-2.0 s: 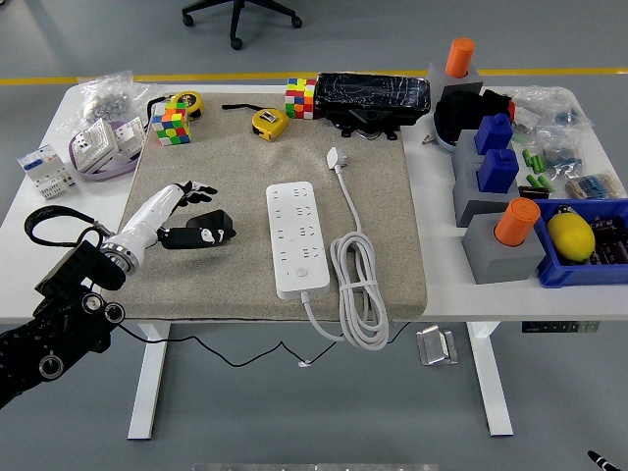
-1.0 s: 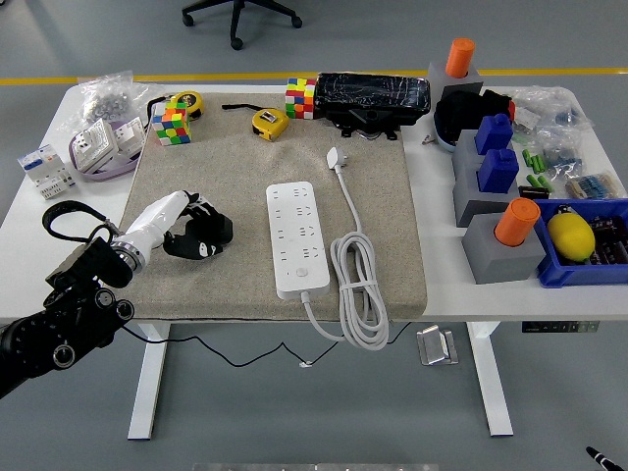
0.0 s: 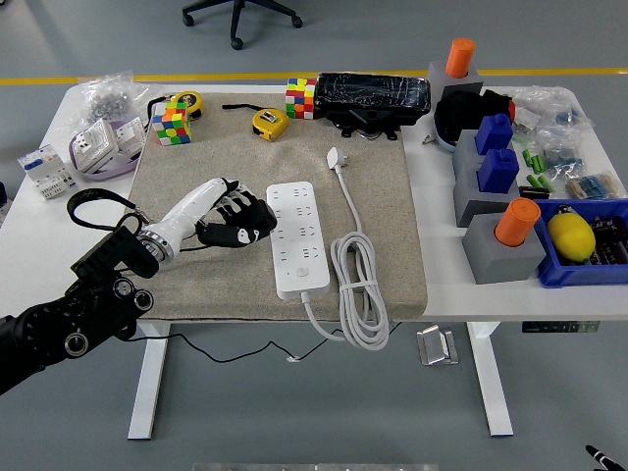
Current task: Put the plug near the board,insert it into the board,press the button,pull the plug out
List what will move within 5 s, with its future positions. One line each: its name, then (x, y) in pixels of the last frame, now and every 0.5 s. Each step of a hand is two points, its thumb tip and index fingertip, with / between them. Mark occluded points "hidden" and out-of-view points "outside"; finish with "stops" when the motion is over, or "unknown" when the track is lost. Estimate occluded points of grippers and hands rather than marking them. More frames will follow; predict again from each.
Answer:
black power adapter plug: (253, 220) (269, 224) (267, 223) (264, 226) (261, 230) (260, 233) (259, 233) (259, 233) (259, 233) (261, 229) (267, 227)
left robot hand: (268, 232)/(255, 202) (283, 238)/(273, 206) (280, 237)/(271, 205) (278, 239)/(268, 207) (276, 242)/(268, 208) (274, 237)/(266, 197) (270, 213)/(252, 178) (266, 239)/(248, 204) (274, 247)/(263, 223) (286, 246)/(271, 220) (307, 245)/(292, 216)
human hand on the left: outside outside outside (31, 81)/(33, 93) (34, 19)/(28, 24) outside (86, 3)/(81, 2) (90, 4)/(85, 7) stops
human hand on the right: outside outside outside (210, 46)/(234, 57) (253, 166)/(309, 174) (261, 199)/(320, 204) stops

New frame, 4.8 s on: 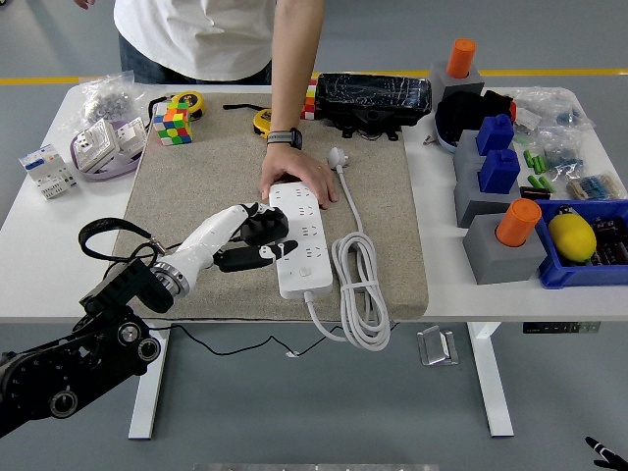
left robot hand: (297, 243)/(281, 215) (322, 246)/(310, 217) (327, 236)/(315, 207) (331, 245)/(321, 217) (302, 286)/(317, 245) (296, 312)/(312, 263) (289, 318)/(306, 272) (302, 296)/(315, 259) (312, 271)/(313, 246) (316, 263)/(310, 245) (315, 282)/(312, 264)

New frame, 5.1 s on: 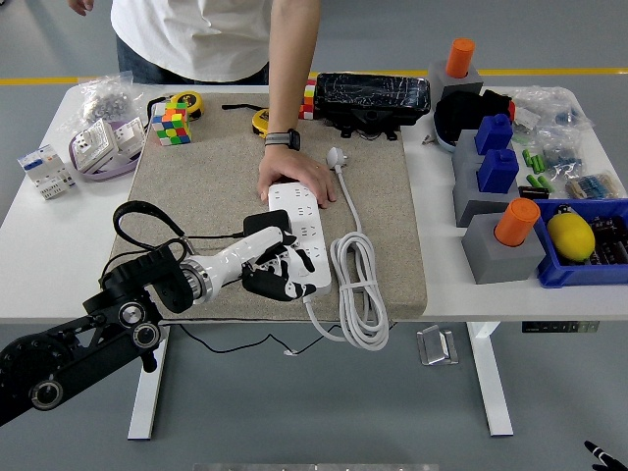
black power adapter plug: (267, 228) (267, 228) (267, 228) (267, 228) (267, 228) (267, 228) (267, 228) (267, 227) (256, 215) (210, 203) (193, 216)
left robot hand: (315, 287)/(313, 270) (302, 306)/(316, 260) (294, 314)/(307, 270) (291, 316)/(306, 272) (305, 227)/(300, 198) (302, 230)/(290, 190) (295, 240)/(282, 199) (284, 238)/(280, 206) (272, 226)/(267, 194) (226, 211)/(216, 181) (201, 211)/(188, 182)
human hand on the left: (90, 9)/(84, 15) (91, 11)/(85, 16) (91, 12)/(85, 17) (91, 12)/(85, 18) (92, 12)/(86, 18) (88, 12)/(82, 17) (89, 12)/(83, 17) (91, 13)/(85, 18) (102, 11)/(96, 17) (129, 6)/(122, 11) outside
human hand on the right: (264, 201)/(320, 204) (264, 201)/(320, 204) (264, 201)/(320, 204) (264, 201)/(320, 204) (264, 201)/(320, 204) (264, 201)/(320, 204) (264, 201)/(320, 204) (264, 200)/(320, 204) (263, 198)/(321, 203) (249, 165)/(302, 168) (205, 46)/(215, 47)

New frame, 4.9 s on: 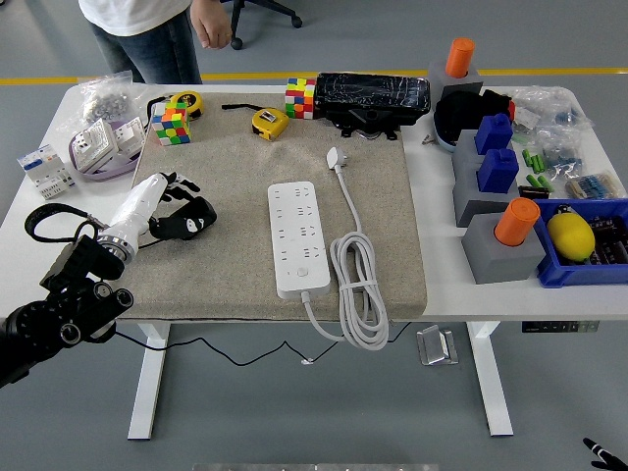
left robot hand: (210, 219)/(199, 189) (166, 181)/(145, 154) (123, 150)/(92, 126) (86, 149)/(58, 132) (86, 157)/(60, 142) (89, 165)/(66, 151) (86, 169)/(63, 155) (82, 181)/(60, 167) (83, 190)/(62, 176) (89, 190)/(67, 175) (90, 189)/(70, 174)
right robot hand: (592, 463)/(584, 440) (592, 465)/(584, 441) (592, 466)/(583, 443) (589, 468)/(580, 444) (587, 469)/(578, 448) (587, 469)/(578, 452) (590, 469)/(582, 460) (586, 469)/(577, 466) (582, 469)/(573, 469) outside outside

